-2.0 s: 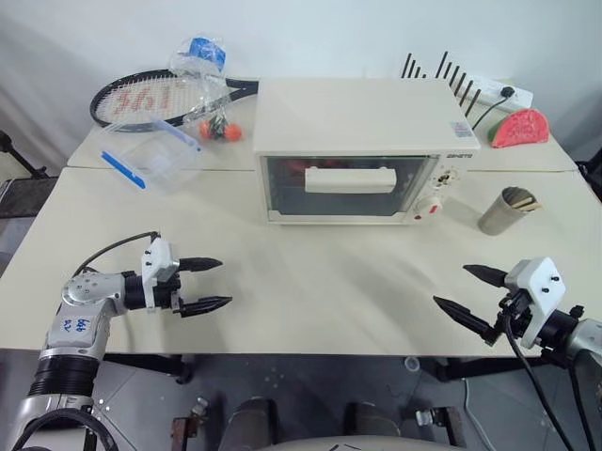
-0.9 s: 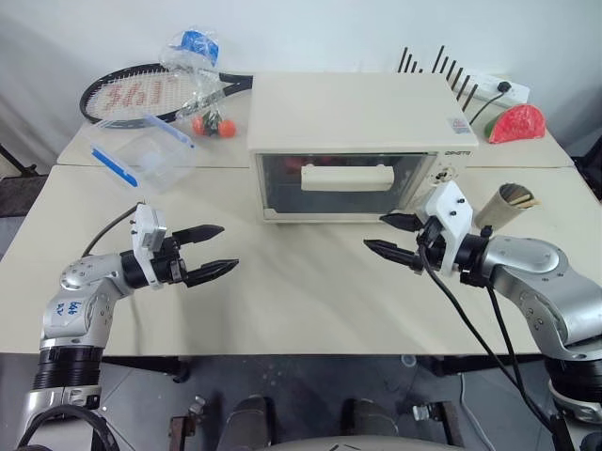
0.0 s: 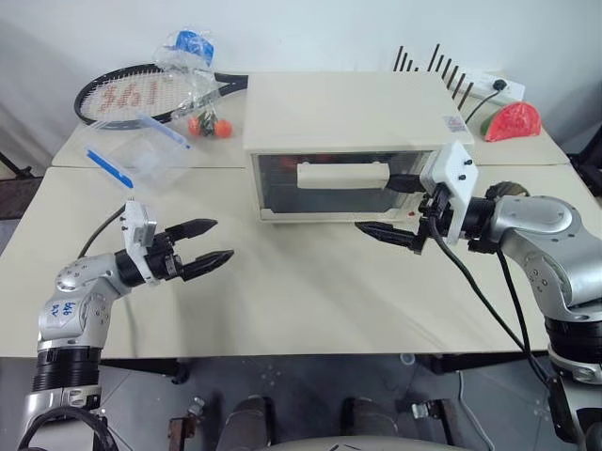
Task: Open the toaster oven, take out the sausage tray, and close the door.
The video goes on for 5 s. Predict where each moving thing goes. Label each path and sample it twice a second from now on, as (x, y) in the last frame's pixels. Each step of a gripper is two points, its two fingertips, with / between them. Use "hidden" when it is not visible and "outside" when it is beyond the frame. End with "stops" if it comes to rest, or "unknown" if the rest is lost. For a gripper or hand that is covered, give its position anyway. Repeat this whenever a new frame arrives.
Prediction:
glass oven door with white handle: (335, 185) (330, 200) (334, 210) (334, 222) (343, 233) (339, 251) (340, 255) (330, 256) stops
metal baking tray: (328, 163) (324, 163) (327, 163) (327, 163) (337, 164) (336, 164) (338, 164) (324, 163) (324, 163) (324, 170) (324, 178)
red sausage: (306, 167) (302, 166) (306, 166) (306, 166) (314, 167) (313, 167) (315, 167) (301, 166) (301, 166) (302, 175) (303, 186)
red sausage: hidden (330, 151) (334, 151) (334, 151) (343, 152) (342, 152) (344, 152) (330, 151) (330, 151) (332, 158) (333, 166)
left gripper: (217, 222)/(234, 252) (215, 200)/(228, 222) (241, 197)/(243, 201) (272, 202)/(274, 207) (279, 218)/(279, 222) (283, 249)/(283, 253) (285, 257)/(284, 261) (264, 224)/(266, 227) (244, 231)/(246, 235) (231, 225)/(240, 236) (219, 215)/(236, 235)
right gripper: (379, 181)/(355, 224) (372, 210)/(347, 254) (373, 221)/(341, 265) (373, 236)/(339, 279) (391, 273)/(374, 316) (439, 249)/(422, 299) (369, 221)/(349, 244) (346, 183)/(344, 189) (337, 169)/(336, 176) (345, 182)/(344, 186) (345, 194)/(344, 199)

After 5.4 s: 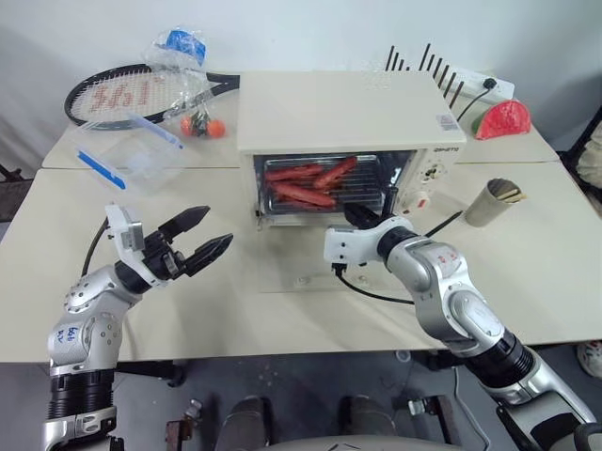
metal baking tray: (325, 184) (326, 192) (332, 203) (337, 203) (333, 222) (327, 242) (328, 242) (330, 238) (336, 238) stops
red sausage: (304, 195) (306, 202) (311, 213) (312, 220) (307, 241) (301, 267) (302, 268) (304, 264) (308, 261) stops
red sausage: (335, 173) (338, 180) (342, 190) (349, 189) (345, 207) (337, 226) (336, 225) (338, 222) (344, 222) stops
red sausage: (293, 173) (295, 180) (298, 190) (299, 187) (295, 206) (288, 230) (290, 236) (290, 235) (295, 232) stops
left gripper: (210, 208)/(233, 235) (216, 207)/(238, 234) (219, 209)/(239, 235) (223, 212)/(240, 236) (234, 221)/(248, 241) (253, 236)/(255, 244) (270, 248)/(267, 253) (268, 252)/(265, 258) (262, 257)/(260, 263) (260, 260)/(257, 265) (262, 253)/(259, 258)
right gripper: (344, 204)/(344, 209) (347, 212)/(347, 216) (353, 222)/(353, 227) (355, 231)/(355, 235) (351, 252)/(352, 256) (348, 272)/(349, 276) stops

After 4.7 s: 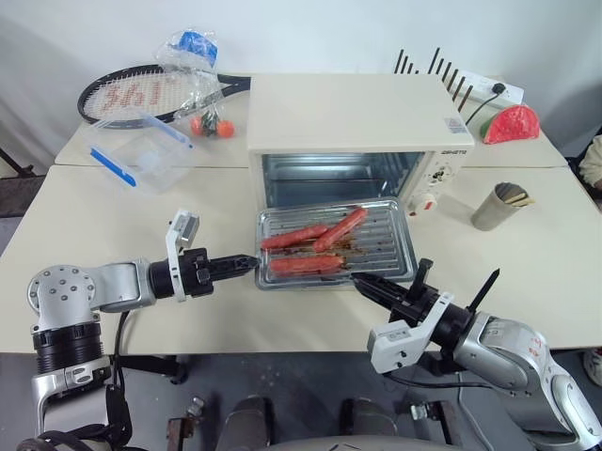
glass oven door with white handle: (336, 255) (336, 255) (336, 255) (336, 255) (336, 255) (335, 255) (334, 255) (333, 255) (332, 255) (334, 254) (334, 213)
metal baking tray: (336, 242) (336, 237) (329, 237) (320, 241) (318, 243) (309, 251) (294, 257) (240, 267) (186, 272) (137, 265) (144, 263)
red sausage: (307, 264) (308, 256) (315, 257) (327, 267) (325, 270) (317, 276) (305, 279) (260, 283) (224, 282) (183, 267) (187, 263)
red sausage: (340, 229) (343, 224) (338, 226) (329, 233) (330, 237) (324, 248) (313, 254) (265, 259) (229, 264) (185, 249) (189, 247)
red sausage: (294, 237) (298, 227) (291, 228) (280, 236) (281, 238) (274, 244) (259, 250) (207, 267) (158, 280) (125, 282) (130, 279)
left gripper: (260, 260)/(257, 265) (263, 248)/(261, 253) (272, 249)/(269, 254) (278, 254)/(275, 260) (274, 256)/(271, 261) (268, 261)/(265, 266) (255, 269)/(253, 275) (206, 286)/(206, 291) (162, 300)/(163, 305) (126, 296)/(128, 302) (132, 292)/(134, 298)
right gripper: (351, 274)/(352, 279) (350, 270)/(351, 274) (345, 269)/(346, 274) (337, 273)/(339, 279) (339, 276)/(340, 284) (343, 279)/(341, 303) (368, 272)/(364, 324) (414, 260)/(407, 299) (417, 272)/(417, 274) (392, 268)/(392, 271) (391, 210)/(391, 213)

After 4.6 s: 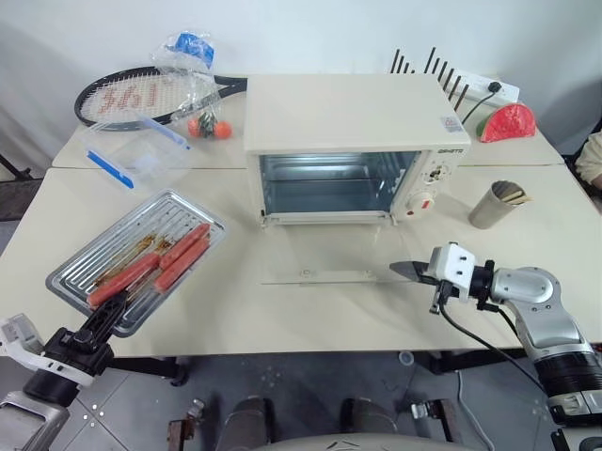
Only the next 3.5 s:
glass oven door with white handle: (334, 251) (334, 203) (338, 183) (343, 182) (346, 182) (347, 183) (341, 183) (338, 183)
metal baking tray: (137, 262) (145, 263) (171, 275) (226, 285) (310, 281) (331, 280) (326, 282) (324, 284)
red sausage: (182, 264) (188, 263) (209, 279) (257, 299) (328, 307) (345, 305) (342, 307) (340, 308)
red sausage: (184, 246) (190, 248) (214, 263) (266, 281) (341, 290) (363, 290) (364, 295) (364, 298)
red sausage: (124, 279) (132, 279) (152, 288) (201, 291) (279, 277) (301, 269) (301, 263) (301, 259)
left gripper: (126, 292)/(128, 298) (133, 292)/(135, 298) (151, 301)/(152, 306) (196, 303)/(195, 309) (270, 289)/(268, 294) (287, 282)/(284, 287) (281, 280)/(278, 284) (262, 279)/(260, 284)
right gripper: (389, 265)/(389, 268) (391, 196)/(391, 199) (389, 198)/(389, 201) (393, 237)/(393, 240) (408, 262)/(408, 265) (421, 274)/(421, 277) (429, 277)/(429, 281) (435, 281)/(435, 285)

